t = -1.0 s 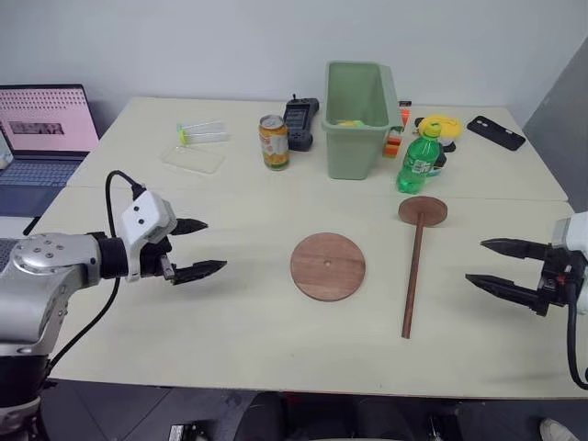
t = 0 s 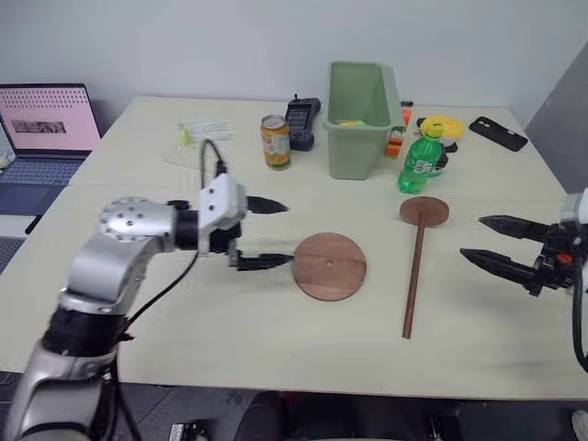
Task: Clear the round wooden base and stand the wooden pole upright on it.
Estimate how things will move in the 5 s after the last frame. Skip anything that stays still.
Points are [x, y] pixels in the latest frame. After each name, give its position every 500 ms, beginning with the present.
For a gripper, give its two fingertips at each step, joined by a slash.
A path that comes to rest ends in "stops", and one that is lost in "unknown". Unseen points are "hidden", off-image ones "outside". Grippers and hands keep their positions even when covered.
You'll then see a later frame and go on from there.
wooden pole with round disc top: [416, 250] [416, 250] [416, 250] [416, 250] [399, 211] [353, 157] [309, 159] [310, 171] [312, 177] [316, 182] [317, 185]
left gripper: [288, 209]/[295, 257] [342, 225]/[338, 276] [356, 230]/[352, 281] [356, 241]/[351, 292] [327, 234]/[326, 283] [282, 231]/[285, 277] [268, 246]/[272, 293] stops
right gripper: [478, 220]/[459, 250] [430, 229]/[418, 232] [406, 238]/[401, 236] [406, 233]/[400, 231] [387, 198]/[382, 195] [340, 152]/[336, 150] [296, 164]/[291, 167] [299, 177]/[294, 180] [303, 184]/[298, 188] [307, 191]/[302, 195] [308, 196]/[303, 200]

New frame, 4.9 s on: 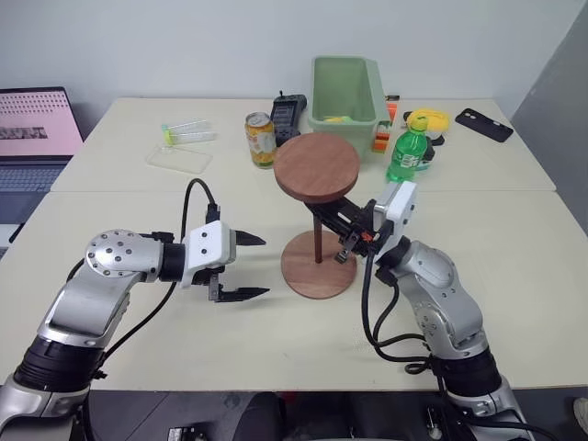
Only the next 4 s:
wooden pole with round disc top: [317, 186] [315, 185] [321, 187] [330, 194] [327, 196] [329, 193] [329, 188] stops
left gripper: [266, 243]/[270, 289] [268, 244]/[271, 291] [269, 246]/[272, 292] [269, 246]/[273, 292] [272, 245]/[276, 292] [273, 245]/[277, 292] [275, 246]/[280, 293] [277, 243]/[281, 290] [277, 240]/[283, 286]
right gripper: [308, 197]/[303, 200] [306, 195]/[301, 198] [312, 195]/[307, 199] [320, 206]/[316, 209] [318, 204]/[313, 208] [326, 240]/[313, 251] [325, 245]/[309, 265] [334, 248]/[319, 272] [343, 254]/[332, 279]

